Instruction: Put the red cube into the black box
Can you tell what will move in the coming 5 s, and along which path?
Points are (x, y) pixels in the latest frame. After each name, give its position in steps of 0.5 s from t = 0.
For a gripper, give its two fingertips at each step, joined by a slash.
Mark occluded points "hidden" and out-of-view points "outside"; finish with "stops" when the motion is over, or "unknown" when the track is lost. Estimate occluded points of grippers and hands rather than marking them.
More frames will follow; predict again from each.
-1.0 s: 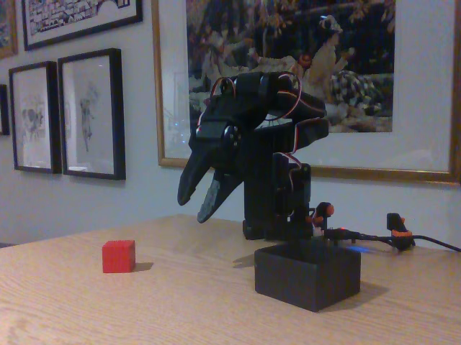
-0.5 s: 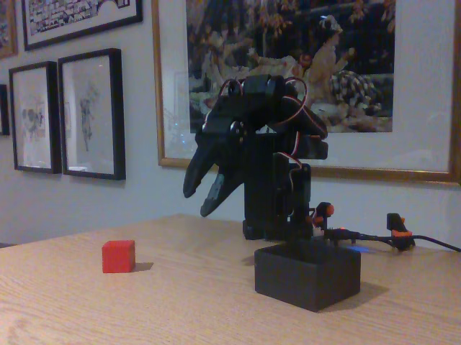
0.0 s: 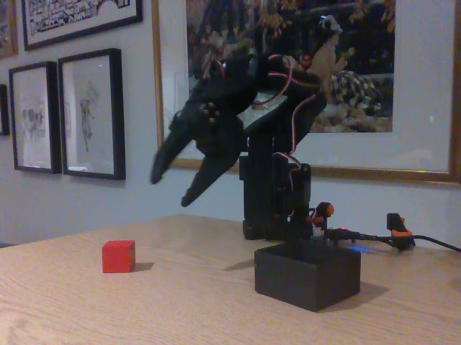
red cube: (119, 257) (119, 257) (119, 257) (119, 257) (119, 257) (118, 256) (121, 252) (129, 229) (177, 168) (226, 181) (274, 193)
black robot gripper: (154, 183)/(184, 206) (123, 200)/(168, 222) (91, 216)/(152, 238) (82, 229)/(143, 248) (86, 242)/(143, 257) (89, 252)/(137, 263) (102, 257)/(136, 262) (111, 233)/(143, 241) (165, 170)/(188, 180) (221, 182)/(229, 190) (277, 194)/(270, 200)

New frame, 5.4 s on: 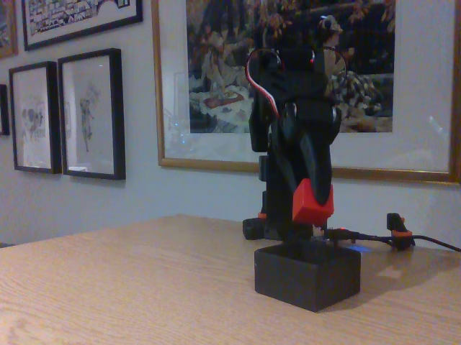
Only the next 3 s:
red cube: (313, 203) (317, 226) (311, 256) (303, 270) stops
black robot gripper: (322, 204)/(303, 208) (322, 210)/(303, 217) (322, 206)/(301, 221) (257, 162)/(254, 190) (190, 181)/(203, 200) (182, 212)/(192, 221) (189, 214)/(195, 221)

